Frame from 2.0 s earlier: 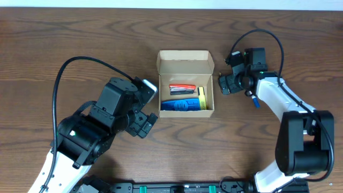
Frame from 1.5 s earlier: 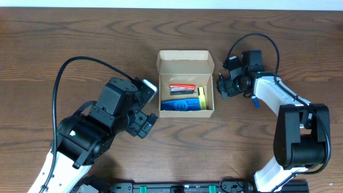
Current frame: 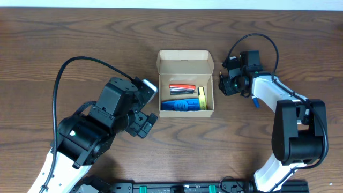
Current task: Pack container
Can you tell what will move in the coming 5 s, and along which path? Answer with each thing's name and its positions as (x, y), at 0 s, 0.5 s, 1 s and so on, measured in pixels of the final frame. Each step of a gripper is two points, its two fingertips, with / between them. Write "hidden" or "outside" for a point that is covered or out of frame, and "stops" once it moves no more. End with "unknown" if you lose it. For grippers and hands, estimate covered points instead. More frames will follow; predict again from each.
black and yellow correction tape: (223, 84) (226, 71) (218, 51) (177, 80) (175, 89) (174, 95) stops
robot's right gripper: (221, 86)/(230, 84) (223, 73)/(233, 71) (209, 62)/(219, 58) (178, 90)/(185, 81) (176, 98)/(179, 88) (177, 102)/(179, 90) (174, 101)/(179, 83) (206, 61)/(225, 47) (243, 66)/(265, 65) (242, 79)/(259, 80) (240, 83)/(250, 83)

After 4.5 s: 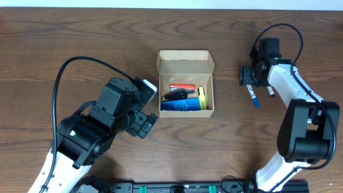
blue-capped marker: (252, 92) (252, 92) (246, 93) (226, 75) (202, 74) (184, 94) (182, 100) (186, 103) stops
robot's right gripper: (242, 79)/(259, 80) (240, 83)/(250, 83) (243, 82)/(245, 82) (240, 46)/(242, 45) (188, 70)/(189, 69) (171, 91)/(171, 90) (171, 98)/(171, 96) (171, 100)/(174, 88) (229, 45)/(248, 34) (263, 61)/(285, 61) (260, 76)/(277, 76)

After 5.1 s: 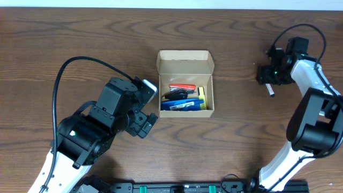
black-capped marker: (266, 80) (266, 80) (263, 82) (233, 70) (203, 57) (181, 87) (182, 92) (183, 98) stops
robot's left gripper: (130, 96)/(153, 115) (130, 96)/(153, 115) (130, 96)/(153, 115) (130, 96)/(153, 115) (130, 96)/(153, 115) (130, 96)/(153, 115) (130, 96)/(153, 115) (131, 90)/(156, 110) (135, 74)/(161, 93) (122, 56)/(135, 59) (143, 62)/(143, 62)
robot's right gripper: (257, 79)/(273, 78) (256, 79)/(269, 78) (261, 79)/(263, 79) (247, 70)/(248, 70) (199, 50)/(200, 48) (178, 87)/(178, 86) (180, 93)/(180, 90) (179, 81)/(182, 70) (223, 52)/(223, 52) (226, 65)/(226, 65) (220, 66)/(220, 66)

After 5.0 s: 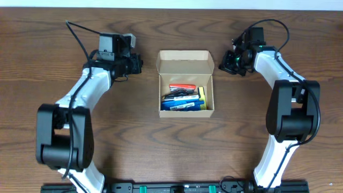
black and yellow correction tape: (175, 94) (174, 95) (173, 91) (173, 87) hidden hidden hidden hidden hidden hidden hidden
blue-capped marker: (186, 105) (186, 105) (187, 101) (189, 96) hidden hidden hidden hidden hidden hidden hidden
black-capped marker: (183, 98) (181, 99) (181, 94) (181, 89) hidden hidden hidden hidden hidden hidden hidden
cardboard box with hinged lid: (186, 84) (183, 83) (181, 74) (181, 74) (183, 86) (183, 86) (182, 86) (182, 86) (180, 87) (176, 87) (175, 87)
robot's left gripper: (143, 62)/(143, 62) (155, 71)/(155, 71) (159, 61)/(159, 60) (164, 50)/(164, 50) (162, 57)/(163, 57) (170, 85)/(170, 85) (168, 98)/(169, 98) (166, 99)/(166, 99) (157, 89)/(157, 89) (137, 93)/(137, 93) (122, 110)/(122, 110)
robot's right gripper: (220, 66)/(220, 66) (208, 65)/(208, 65) (204, 59)/(204, 59) (200, 51)/(200, 51) (203, 45)/(203, 45) (207, 70)/(207, 70) (209, 79)/(209, 79) (214, 77)/(214, 77) (215, 88)/(215, 88) (205, 92)/(205, 92) (217, 82)/(217, 82)

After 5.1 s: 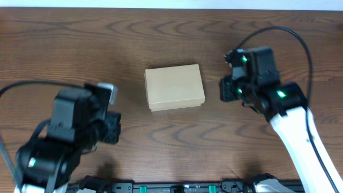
robot's left gripper: (119, 117)/(120, 117) (113, 135)/(113, 135) (100, 128)/(129, 136) (100, 128)/(129, 136) (84, 121)/(116, 128) (95, 123)/(122, 127) (100, 119)/(126, 125) stops
robot's right gripper: (222, 85)/(222, 85) (233, 116)/(233, 116) (221, 127)/(247, 121) (221, 127)/(247, 121) (221, 127)/(247, 121) (221, 127)/(247, 121) (221, 127)/(247, 121) (221, 127)/(247, 121) (223, 128)/(250, 121) (217, 143)/(241, 130) (211, 147)/(233, 134)

